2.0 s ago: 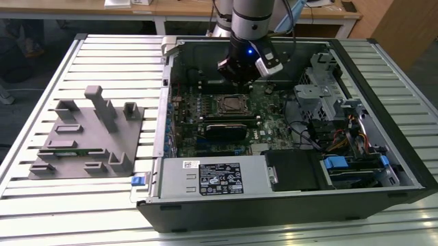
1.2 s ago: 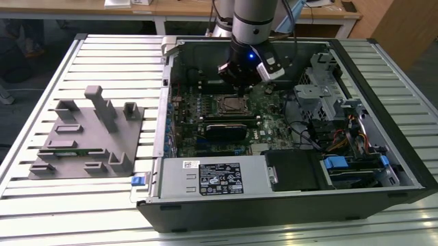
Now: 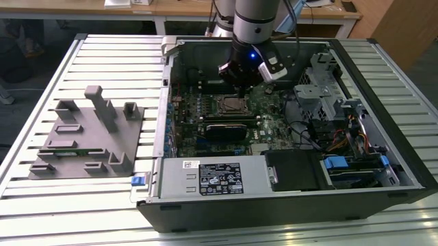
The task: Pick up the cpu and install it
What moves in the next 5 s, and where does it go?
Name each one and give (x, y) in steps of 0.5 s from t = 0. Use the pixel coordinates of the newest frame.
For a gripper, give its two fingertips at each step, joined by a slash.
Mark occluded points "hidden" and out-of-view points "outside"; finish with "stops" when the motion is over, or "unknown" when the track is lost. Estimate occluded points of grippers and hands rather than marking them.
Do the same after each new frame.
gripper: (241, 99)/(240, 99) (241, 97)/(241, 97) (241, 99)/(241, 99) (242, 102)/(242, 102) (242, 103)/(241, 103) (242, 103)/(241, 103) (241, 104)/(241, 104) (238, 105)/(238, 105) (236, 105)/(236, 105) stops

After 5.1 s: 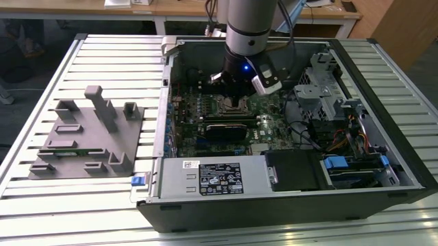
gripper: (234, 109)/(234, 109) (232, 111)/(232, 111) (230, 112)/(230, 112) (230, 112)/(230, 112) (230, 113)/(230, 113) (230, 113)/(229, 113) (230, 113)/(229, 113) (229, 114)/(229, 114) (227, 115)/(227, 115) stops

